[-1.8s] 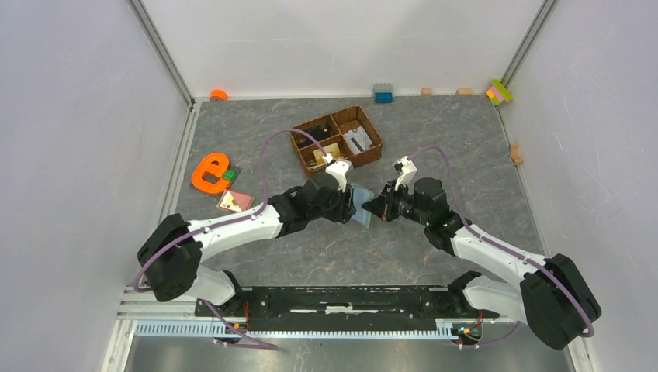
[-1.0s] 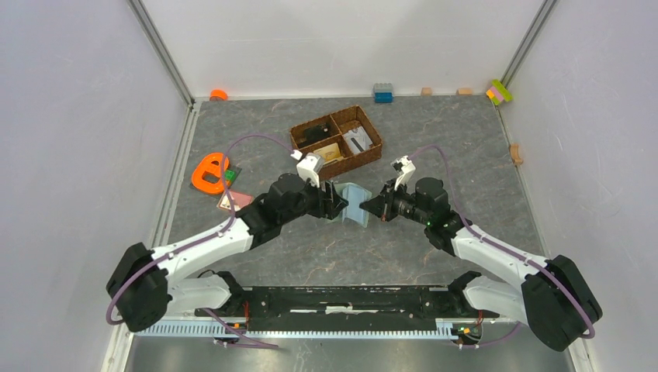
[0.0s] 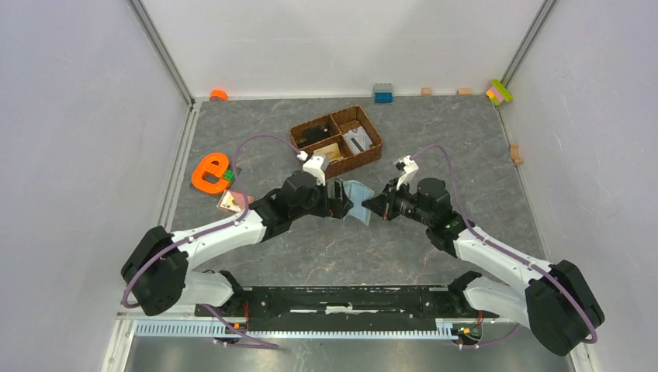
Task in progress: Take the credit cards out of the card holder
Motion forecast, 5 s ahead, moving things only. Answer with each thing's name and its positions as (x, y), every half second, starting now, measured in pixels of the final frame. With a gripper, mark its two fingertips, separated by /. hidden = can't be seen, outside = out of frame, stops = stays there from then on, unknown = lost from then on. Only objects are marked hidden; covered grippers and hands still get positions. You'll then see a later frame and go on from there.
light blue card holder: (357, 201) (353, 198) (349, 196) (346, 193) (347, 191) (347, 189) (351, 187) (352, 187) (354, 191) stops
robot's left gripper: (327, 199)/(351, 203) (334, 202)/(357, 207) (345, 205)/(345, 205) (338, 202)/(338, 202) (342, 203)/(342, 203) (345, 200)/(345, 200) (347, 198)/(347, 198) (349, 199)/(349, 199) stops
robot's right gripper: (365, 201)/(365, 201) (366, 200)/(366, 200) (366, 200)/(366, 200) (357, 202)/(365, 196) (359, 202)/(372, 196) (373, 195)/(393, 191) (381, 190)/(400, 184) (377, 194)/(396, 188) (367, 201)/(382, 190) (359, 209)/(372, 195) (367, 197)/(367, 197)

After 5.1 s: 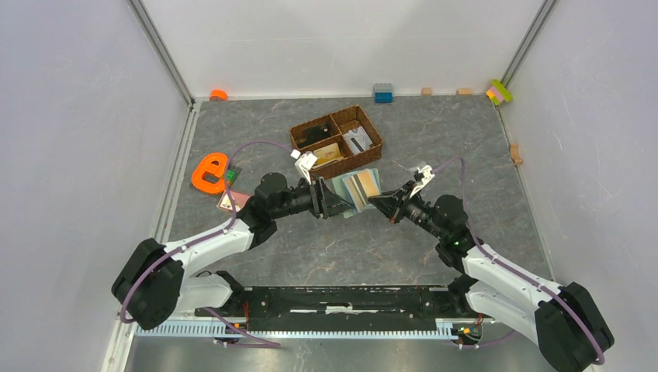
second gold credit card: (366, 187) (367, 187) (367, 186) (369, 185) (364, 185) (368, 184) (371, 184) (371, 185) (373, 186) (377, 185) (382, 188)
robot's right gripper: (371, 196)/(371, 196) (371, 196)/(371, 196) (371, 195)/(371, 195) (372, 194)/(374, 193) (378, 194)/(389, 189) (366, 200)/(371, 195) (366, 197)/(370, 193) (370, 194)/(372, 192) (365, 197)/(367, 195) stops

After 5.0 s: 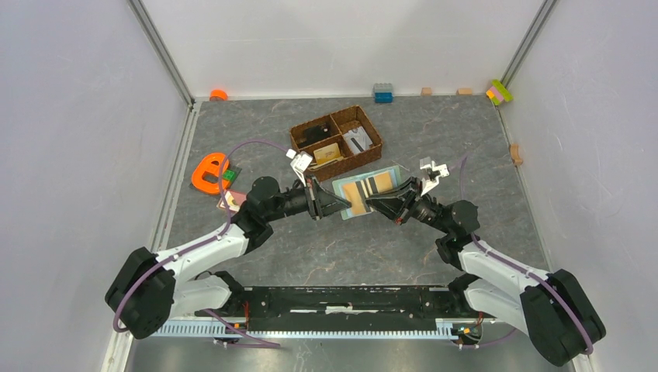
light blue card holder: (367, 192) (365, 192) (355, 190) (335, 186) (314, 180) (296, 174) (290, 174) (285, 175) stops
first gold credit card: (355, 198) (358, 196) (364, 194) (373, 190) (375, 186) (366, 177) (347, 160) (331, 145) hidden hidden hidden
second gold credit card: (382, 188) (381, 187) (369, 183) (345, 177) (322, 171) (301, 164) (293, 165) (287, 165) stops
robot's left gripper: (350, 202)/(351, 202) (348, 204)/(349, 204) (343, 200)/(343, 201) (332, 193)/(332, 193) (314, 187)/(314, 187) (296, 183)/(296, 183) (288, 183)/(288, 183) stops
robot's right gripper: (364, 200)/(365, 199) (364, 201)/(364, 201) (375, 193)/(375, 193) (382, 189)/(382, 189) (384, 190)/(384, 190) (376, 175)/(376, 175) (356, 161)/(356, 161) (337, 143)/(337, 143) (337, 140)/(337, 140) (334, 152)/(334, 152) (327, 151)/(325, 142)

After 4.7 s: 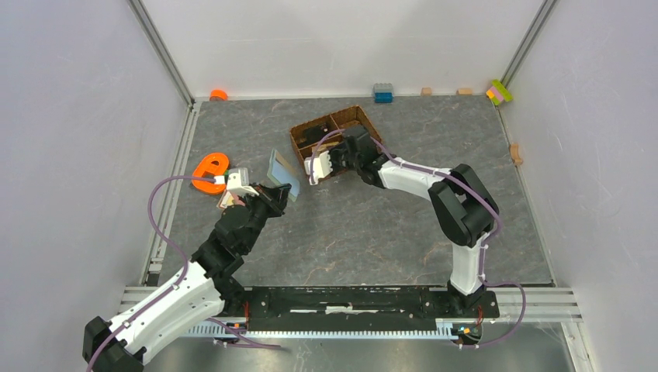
light blue card holder: (284, 175) (284, 175) (296, 178) (314, 180) (331, 186) (344, 192) (348, 193) (351, 193) (357, 194) stops
second gold credit card: (286, 165) (286, 165) hidden hidden hidden (353, 184) (358, 185) (362, 185) (370, 187) stops
robot's left gripper: (287, 183)/(287, 183) (287, 184)/(287, 184) (294, 186)/(294, 186) (310, 189)/(311, 189) (328, 191)/(328, 191) (341, 202)/(342, 202) (345, 202)/(346, 202) (348, 203)/(349, 203) (352, 208)/(352, 208) stops
robot's right gripper: (328, 148)/(328, 148) (333, 161)/(332, 146) (343, 160)/(368, 146) (365, 194)/(391, 184) (368, 193)/(394, 184) (370, 195)/(395, 186) (374, 192)/(396, 184) (373, 203)/(387, 198) (375, 202)/(384, 194) (377, 206)/(383, 194) (382, 203)/(384, 197)

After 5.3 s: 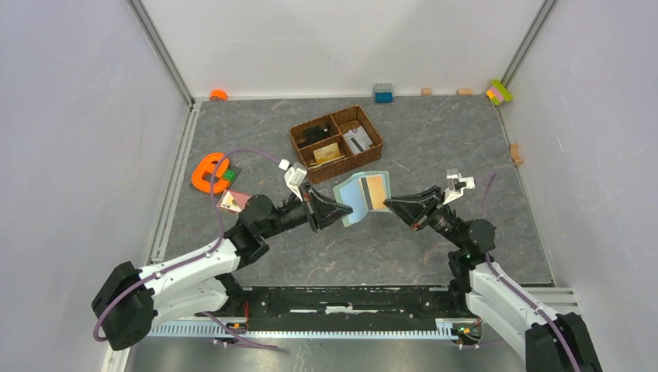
robot's left gripper: (352, 207)/(352, 207) (348, 207)/(348, 207) (347, 202)/(356, 208) (347, 203)/(360, 209) (348, 202)/(359, 208) (352, 203)/(352, 203) (352, 204)/(352, 204) (355, 207)/(355, 208) (351, 206)/(352, 207) (309, 190)/(325, 188) (329, 193)/(341, 199)
robot's right gripper: (385, 199)/(386, 198) (388, 198)/(388, 198) (388, 197)/(388, 197) (386, 198)/(386, 198) (381, 202)/(381, 202) (379, 202)/(379, 202) (378, 203)/(379, 201) (374, 207)/(377, 202) (376, 204)/(376, 203) stops

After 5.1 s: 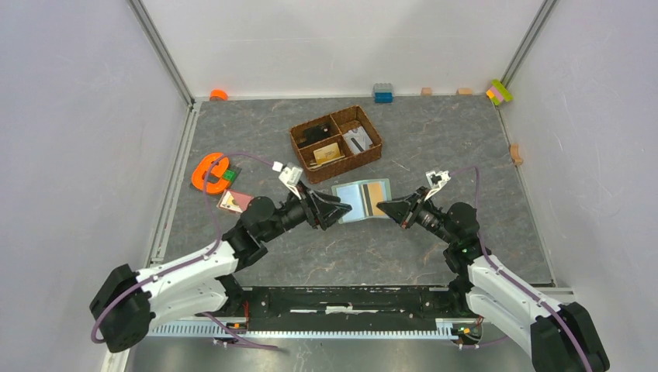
second gold credit card: (375, 198) (375, 195) (373, 197) (368, 200) (367, 200) (367, 200) (368, 200) (369, 199) (366, 201) stops
robot's left gripper: (340, 198)/(350, 205) (350, 203)/(360, 209) (354, 204)/(361, 209) (356, 205)/(360, 208) (357, 205)/(359, 206) (357, 203)/(358, 204) (330, 192)/(344, 195) (331, 195)/(350, 199) (350, 201)/(352, 202) stops

